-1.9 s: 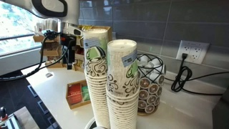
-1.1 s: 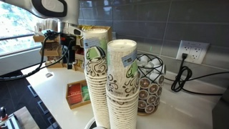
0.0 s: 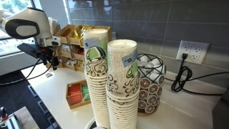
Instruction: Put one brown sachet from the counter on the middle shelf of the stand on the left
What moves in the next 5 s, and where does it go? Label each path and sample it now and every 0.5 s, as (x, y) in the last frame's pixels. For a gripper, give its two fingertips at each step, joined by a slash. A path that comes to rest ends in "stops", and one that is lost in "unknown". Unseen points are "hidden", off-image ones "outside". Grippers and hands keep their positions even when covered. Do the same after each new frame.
gripper: (55, 70)/(46, 65) (56, 70)/(47, 65) (52, 67)/(40, 65) (50, 67)/(37, 65) (47, 66)/(33, 65) (45, 67)/(32, 67) (45, 67)/(32, 68) (46, 68)/(33, 68) (50, 69)/(37, 71) (54, 71)/(42, 74) (55, 73)/(46, 75)

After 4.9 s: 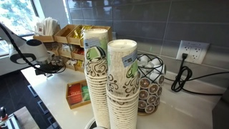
gripper: (56, 73)/(45, 75) (53, 74)/(50, 75) (52, 74)/(51, 74) (49, 63)/(48, 63) (46, 57)/(45, 57) (47, 49)/(46, 50) (49, 44)/(48, 45) (53, 47)/(52, 47) (55, 47)/(54, 47) (53, 46)/(52, 47) (56, 45)/(49, 48)

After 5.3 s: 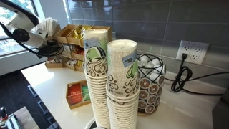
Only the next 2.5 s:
gripper: (56, 45)/(46, 49) (51, 50)/(41, 54) (49, 54)/(38, 58) (51, 56)/(40, 59) (53, 52)/(42, 54) (53, 50)/(42, 52)

